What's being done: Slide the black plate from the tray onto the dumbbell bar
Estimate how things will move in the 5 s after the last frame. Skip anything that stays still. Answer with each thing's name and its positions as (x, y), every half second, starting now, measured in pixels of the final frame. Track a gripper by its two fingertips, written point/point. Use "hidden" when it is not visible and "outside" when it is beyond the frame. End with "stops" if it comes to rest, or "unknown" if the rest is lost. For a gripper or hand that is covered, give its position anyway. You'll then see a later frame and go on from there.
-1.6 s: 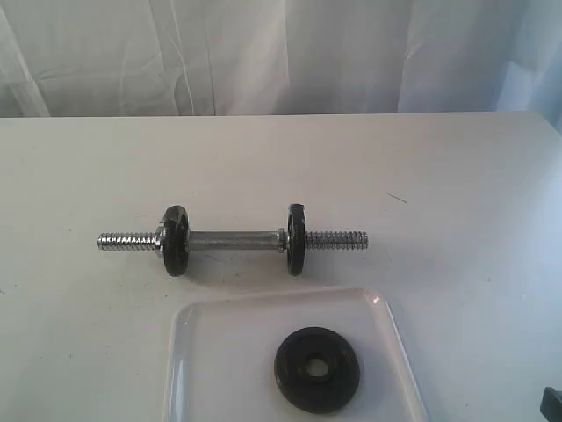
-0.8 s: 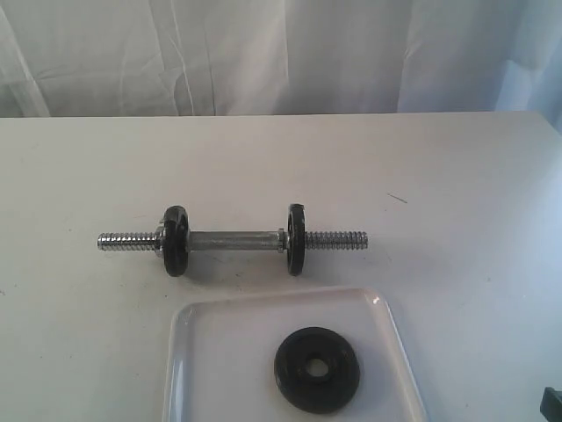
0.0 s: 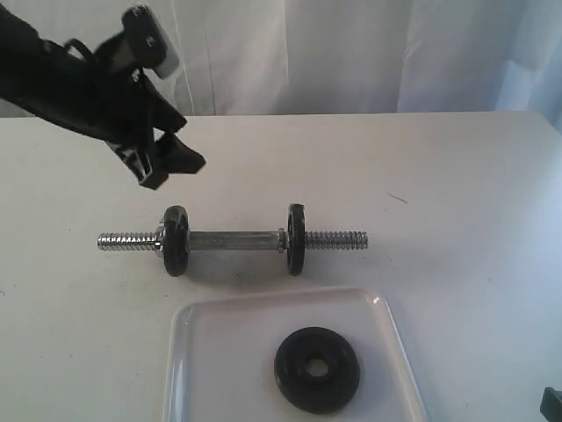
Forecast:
chrome dumbbell bar with plates: (234, 241) (234, 241) (234, 241) (234, 241) (233, 242) (231, 245) (228, 246) (225, 244) (228, 230) (218, 226) (187, 246)
robot's left gripper: (181, 129)/(205, 166) (234, 185)/(244, 234) (242, 209)/(251, 258) (249, 230)/(257, 279) (261, 238)/(268, 278) (261, 240)/(266, 263) (259, 237)/(266, 259) (257, 230)/(266, 251) (258, 199)/(269, 220) (244, 202)/(256, 223) (212, 209)/(226, 232)

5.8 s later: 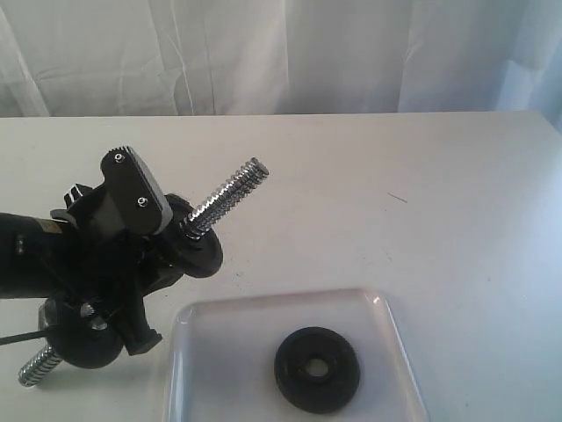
chrome dumbbell bar with plates: (138, 280) (128, 296) (126, 299) (126, 295) stops
robot's left gripper: (163, 248)/(180, 273) (155, 263)/(173, 288) (155, 263)/(173, 288) (154, 259)/(173, 283) stops
robot's right gripper: outside outside (528, 152)/(528, 152) (400, 229)/(443, 220) (299, 335)/(370, 317) (300, 376)/(361, 322) (286, 377)/(348, 322) (283, 380)/(346, 330) (270, 379)/(332, 323) (274, 394)/(329, 331) (266, 402)/(326, 341)

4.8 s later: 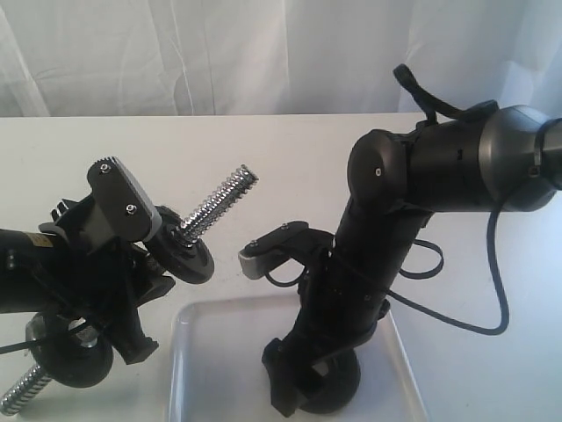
black weight plate: (317, 370) (317, 370) (317, 370) (317, 370) (317, 370) (317, 370) (317, 370) (317, 371) (322, 373) (328, 371) (325, 299)
robot's right gripper: (280, 419)/(336, 352) (264, 392)/(326, 335) (265, 381)/(329, 328) (268, 387)/(327, 325) (272, 389)/(333, 326) (275, 407)/(337, 342) (281, 414)/(343, 348) (282, 409)/(341, 352) (284, 416)/(345, 360) (290, 385)/(360, 340) (294, 339)/(356, 324)

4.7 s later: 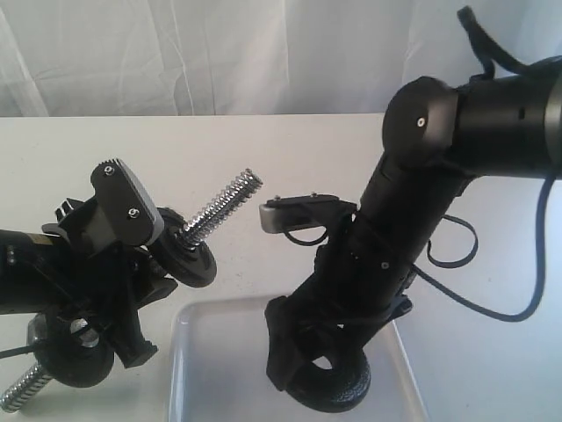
chrome dumbbell bar with plates: (127, 295) (128, 294) (128, 294) (128, 294) (130, 296) (136, 305) (136, 305) (136, 305) (136, 305) (136, 305) (136, 315)
black weight plate: (324, 367) (325, 254) (310, 173) (297, 168) (286, 173) (273, 196) (270, 204) (265, 211) (256, 217) (248, 223) (237, 245)
robot's left gripper: (156, 259)/(174, 283) (156, 258)/(174, 283) (156, 258)/(174, 283) (156, 258)/(174, 283) (160, 261)/(176, 287) (168, 270)/(183, 298) (168, 270)/(183, 298) (167, 268)/(183, 296) (167, 268)/(183, 296) (167, 268)/(183, 296) (168, 295)/(180, 325)
robot's right gripper: (275, 388)/(345, 351) (289, 247)/(343, 258) (276, 149)/(325, 182) (266, 137)/(312, 179) (241, 144)/(290, 185) (238, 176)/(293, 208) (243, 185)/(298, 213) (229, 183)/(280, 218) (224, 188)/(275, 221) (213, 197)/(263, 226) (202, 177)/(255, 216)

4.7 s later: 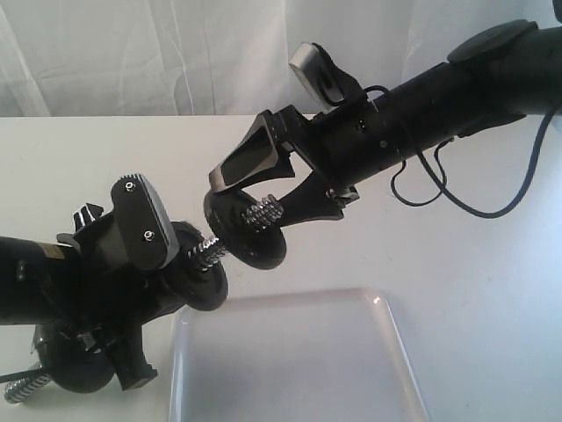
chrome dumbbell bar with plates: (137, 307) (136, 321) (134, 334) (133, 337) (135, 304) (141, 304) (151, 281) (160, 259) (105, 227) (100, 226) (112, 230)
black weight plate: (245, 228) (231, 256) (217, 284) (206, 297) (207, 262) (214, 268) (215, 236) (216, 203) (140, 158) (135, 157) (145, 158)
robot's left gripper: (168, 270)/(182, 299) (167, 311)/(178, 343) (167, 311)/(177, 343) (166, 316)/(175, 349) (168, 269)/(181, 296) (180, 275)/(189, 303) (174, 236)/(188, 258) (184, 227)/(202, 244) (107, 174)/(135, 183) (102, 187)/(131, 195) (118, 189)/(146, 196)
robot's right gripper: (208, 190)/(261, 223) (200, 168)/(252, 204) (238, 103)/(239, 103) (272, 106)/(272, 106) (281, 103)/(281, 103) (284, 115)/(284, 115) (291, 134)/(291, 134) stops

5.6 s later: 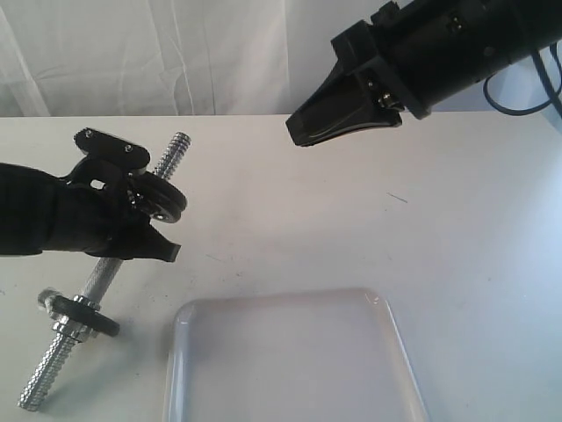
chrome dumbbell bar with plates: (114, 261) (114, 266) (114, 269) (119, 272) (119, 283) (116, 297) (121, 298) (123, 299) (125, 299) (130, 299) (135, 300)
black weight plate: (153, 191) (150, 196) (148, 201) (152, 202) (150, 216) (145, 234) (147, 234) (148, 234) (150, 234) (154, 234) (158, 234)
robot's left gripper: (120, 220)/(147, 227) (119, 232)/(146, 238) (117, 234)/(145, 237) (123, 236)/(150, 237) (122, 267)/(150, 266) (118, 279)/(146, 275) (122, 280)/(149, 275) (125, 281)/(153, 275) (126, 282)/(153, 275) (128, 282)/(156, 275) (134, 281)/(168, 271)

